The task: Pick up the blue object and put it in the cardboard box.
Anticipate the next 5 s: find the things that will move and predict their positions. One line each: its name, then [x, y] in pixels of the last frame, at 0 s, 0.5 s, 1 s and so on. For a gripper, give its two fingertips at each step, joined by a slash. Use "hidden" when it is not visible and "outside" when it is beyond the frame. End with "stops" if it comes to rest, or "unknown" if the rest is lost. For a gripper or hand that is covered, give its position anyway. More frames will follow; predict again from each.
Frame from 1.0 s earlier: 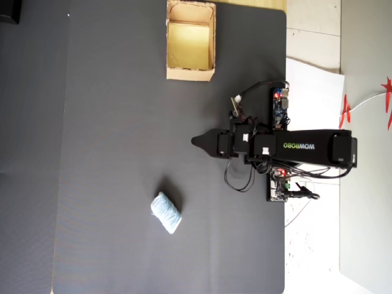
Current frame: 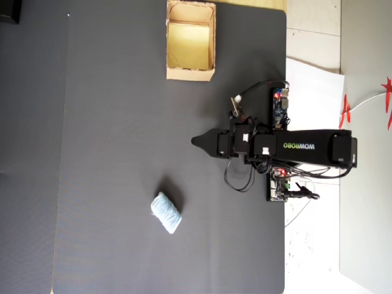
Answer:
light blue yarn spool: [166, 213] [166, 213] [166, 213] [166, 213] [166, 213] [166, 213] [166, 213] [166, 213] [166, 213] [167, 211] [169, 196]
black robot gripper: [192, 141]/[195, 142] [192, 141]/[195, 142] [192, 141]/[195, 142] [192, 144]/[195, 145] [193, 165]/[197, 164] [199, 196]/[202, 194] [194, 211]/[199, 206] [173, 227]/[188, 212] [161, 227]/[181, 210] [160, 221]/[177, 207] [162, 204]/[175, 196]

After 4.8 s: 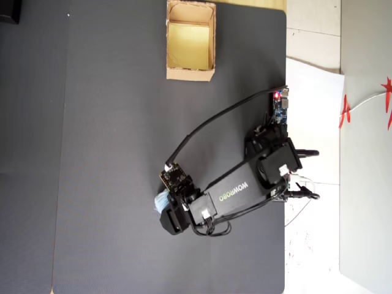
light blue yarn spool: [169, 209] [170, 178] [170, 147] [174, 113] [179, 79] [184, 44] [185, 37] stops
black robot gripper: [162, 217]/[175, 207] [162, 185]/[174, 179] [162, 152]/[174, 151] [170, 113]/[178, 122] [179, 74]/[184, 93] [189, 34]/[189, 64] [190, 60]/[191, 83] [190, 103]/[192, 114] [190, 145]/[194, 145] stops

